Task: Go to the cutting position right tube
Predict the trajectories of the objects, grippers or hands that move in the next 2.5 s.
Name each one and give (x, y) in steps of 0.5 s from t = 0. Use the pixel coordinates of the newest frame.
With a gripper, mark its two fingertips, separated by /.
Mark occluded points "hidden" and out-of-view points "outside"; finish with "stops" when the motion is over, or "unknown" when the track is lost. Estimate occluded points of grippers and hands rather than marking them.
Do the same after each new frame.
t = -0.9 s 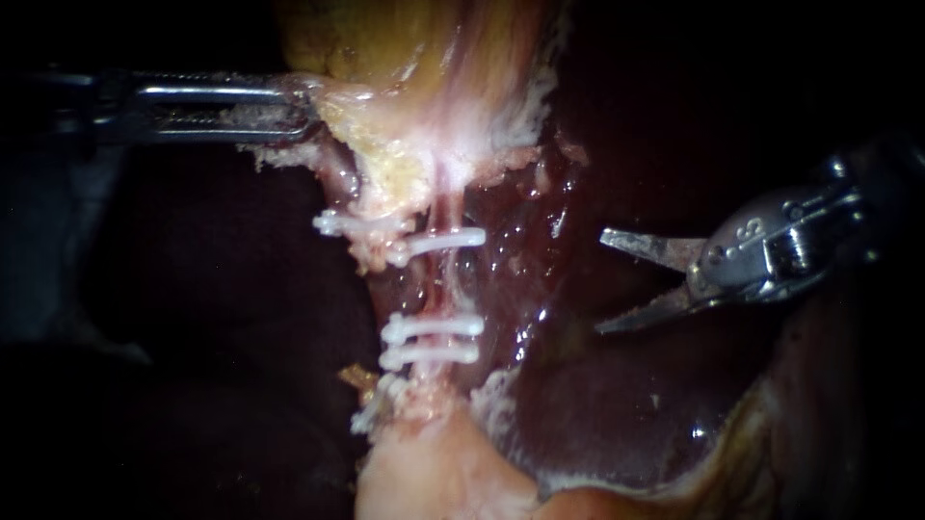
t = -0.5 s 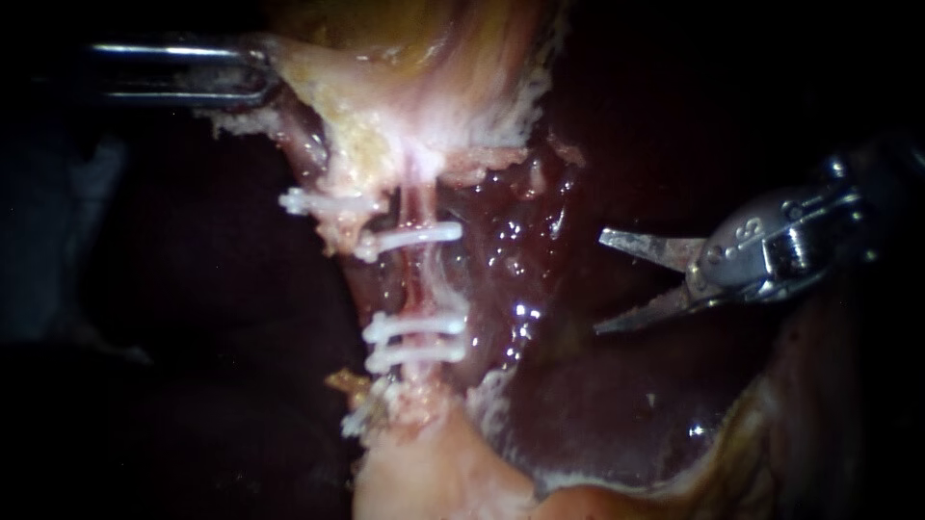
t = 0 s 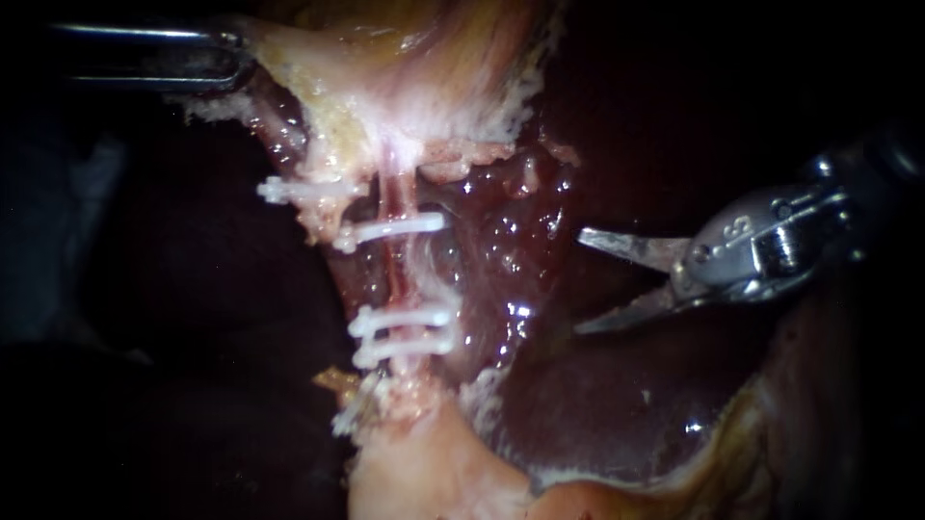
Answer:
pink tube with three white clips: (403, 270) (404, 271) (405, 272) (402, 273) (389, 276) (375, 281)
right gripper: (580, 235)/(574, 331) (491, 237)/(482, 322) (423, 238)/(405, 309) (404, 254)/(374, 324) (334, 259)/(323, 327) (298, 262)/(290, 331)

